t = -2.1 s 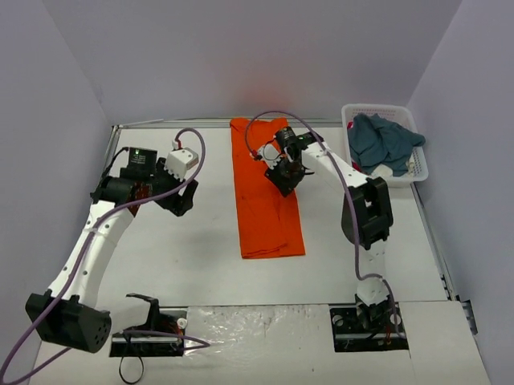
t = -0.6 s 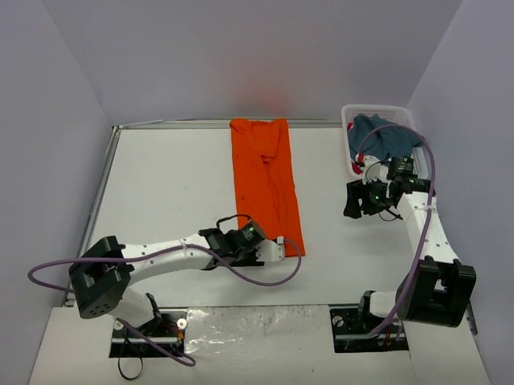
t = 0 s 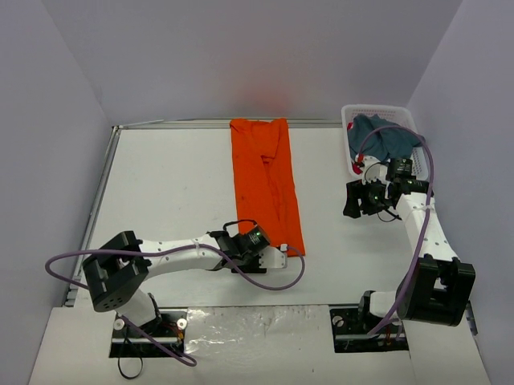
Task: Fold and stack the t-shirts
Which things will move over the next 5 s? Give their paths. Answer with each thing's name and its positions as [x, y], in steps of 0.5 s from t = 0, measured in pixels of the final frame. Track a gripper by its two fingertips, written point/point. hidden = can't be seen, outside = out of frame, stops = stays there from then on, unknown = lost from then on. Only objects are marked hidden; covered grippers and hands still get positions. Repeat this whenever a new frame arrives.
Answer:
robot's left gripper: [242, 249]/[242, 262] [245, 249]/[245, 262] [246, 256]/[246, 256] [243, 251]/[243, 251] [242, 247]/[242, 247] [238, 246]/[238, 246] [236, 247]/[236, 247] [236, 248]/[236, 248] [235, 248]/[235, 248] [235, 247]/[235, 247] [231, 251]/[231, 251]
robot's right gripper: [344, 213]/[357, 210] [344, 213]/[357, 210] [344, 213]/[357, 210] [342, 215]/[355, 212] [325, 218]/[337, 210] [307, 233]/[311, 220] [297, 249]/[298, 241] [293, 260]/[293, 253] [289, 261]/[289, 255] [289, 255]/[289, 255] [290, 251]/[290, 251]

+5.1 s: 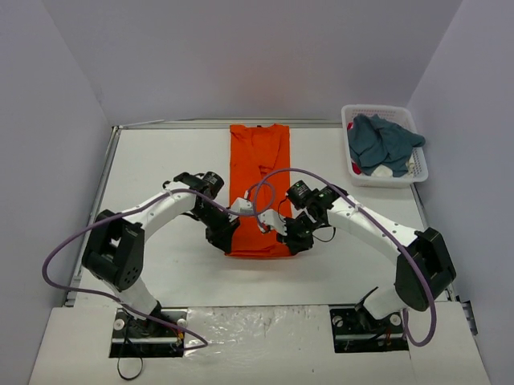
orange t-shirt: [259, 192] [259, 194] [259, 190] [259, 187] [259, 184] stops
robot's left gripper: [230, 253]/[230, 253] [227, 253]/[227, 253] [229, 231]/[229, 231] [231, 208]/[231, 208] [233, 195]/[233, 195] [232, 190]/[232, 190] [234, 185]/[234, 185] [233, 183]/[234, 185] [229, 180]/[231, 184] [221, 193]/[223, 199] [230, 228]/[231, 234]
robot's right gripper: [292, 255]/[292, 255] [291, 253]/[291, 253] [289, 222]/[289, 222] [287, 204]/[287, 204] [288, 191]/[288, 191] [286, 187]/[286, 187] [286, 181]/[286, 181] [285, 182]/[285, 182] [283, 181]/[286, 169] [294, 182]/[303, 170] [313, 211]/[327, 200]

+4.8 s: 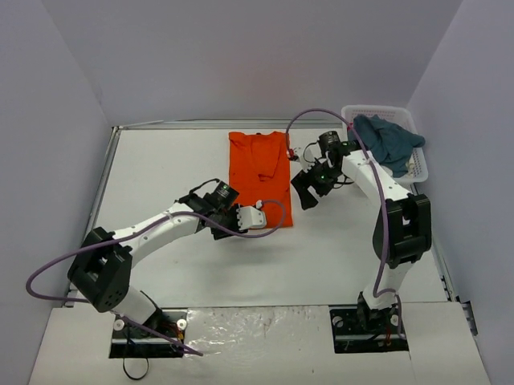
orange t-shirt: [259, 180] [259, 180] [259, 180] [259, 179] [256, 185] [256, 188] [254, 189] [254, 190] [255, 193] [258, 201] [258, 209]
robot's left gripper: [227, 228]/[228, 234] [233, 226]/[234, 231] [231, 227]/[232, 232] [232, 223]/[232, 223] [228, 232]/[228, 232] [232, 238]/[232, 238] [230, 239]/[230, 239] [230, 239]/[230, 239] [228, 239]/[228, 239] [229, 243]/[229, 243] [225, 246]/[225, 246]
robot's right gripper: [303, 208]/[316, 195] [321, 209]/[335, 200] [322, 209]/[336, 200] [322, 209]/[336, 200] [318, 209]/[328, 198] [299, 241]/[302, 229] [286, 248]/[287, 236] [280, 243]/[281, 233] [279, 236]/[279, 235] [286, 242]/[286, 242] [293, 240]/[293, 240]

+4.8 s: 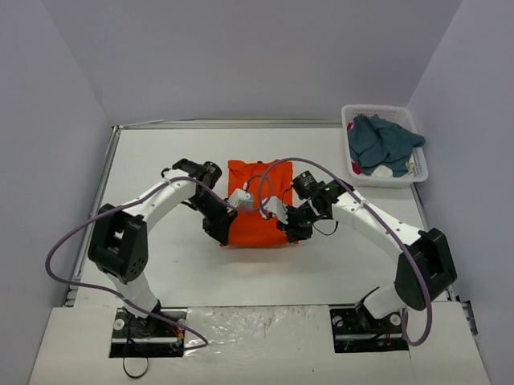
robot's left gripper: [226, 246]/[226, 246] [225, 246]/[225, 246] [221, 243]/[221, 243] [220, 219]/[220, 219] [218, 203]/[218, 203] [218, 188]/[218, 188] [211, 174]/[213, 178] [203, 176]/[207, 180] [170, 190]/[176, 190] [167, 189]/[174, 188] [171, 191]/[180, 189]
robot's right gripper: [289, 242]/[289, 242] [294, 239]/[294, 239] [289, 223]/[289, 223] [285, 202]/[285, 202] [281, 186]/[281, 186] [276, 171]/[276, 171] [267, 167]/[271, 156] [268, 175]/[275, 160] [237, 236]/[237, 219] [234, 239]/[235, 224] [234, 231]/[234, 231]

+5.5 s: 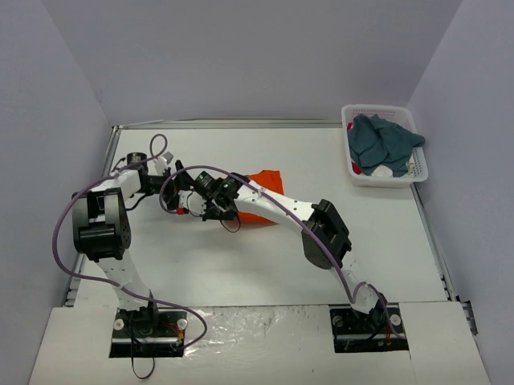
orange t-shirt: [249, 200] [249, 200] [248, 200] [249, 201] [236, 199] [205, 188] [170, 179] [156, 178] stops
robot's left gripper: [194, 205]/[205, 191] [218, 211]/[226, 195] [220, 219]/[230, 204] [231, 214]/[232, 212] [227, 212]/[227, 212] [191, 197]/[192, 197] [148, 186]/[148, 186] [120, 169]/[136, 169] [138, 177]/[138, 177] [157, 181]/[157, 181] [162, 189]/[162, 189]
robot's right gripper: [227, 216]/[227, 216] [225, 212]/[225, 212] [226, 217]/[226, 217] [226, 216]/[226, 216] [256, 251]/[254, 225] [301, 224]/[309, 200] [298, 225]/[307, 202] [300, 224]/[310, 202] [301, 223]/[312, 202] stops

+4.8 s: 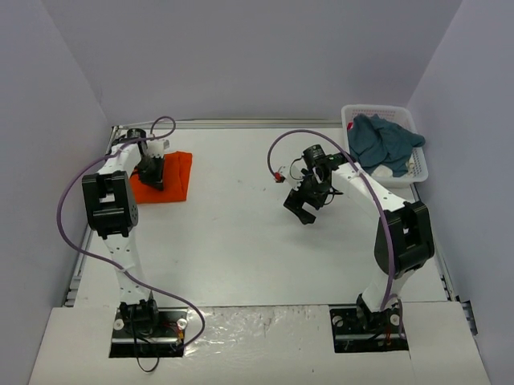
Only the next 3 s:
orange t-shirt: [154, 178] [154, 178] [149, 170] [147, 162] stops
robot's left gripper: [163, 189]/[163, 189] [158, 190]/[158, 190] [152, 178]/[152, 178] [151, 166]/[151, 166] [147, 162]/[147, 162] [146, 157]/[148, 157] [125, 153]/[147, 160]
robot's right gripper: [303, 223]/[314, 203] [303, 226]/[314, 205] [302, 226]/[313, 206] [301, 228]/[312, 209] [300, 230]/[311, 212] [299, 232]/[310, 214] [293, 213]/[306, 194]

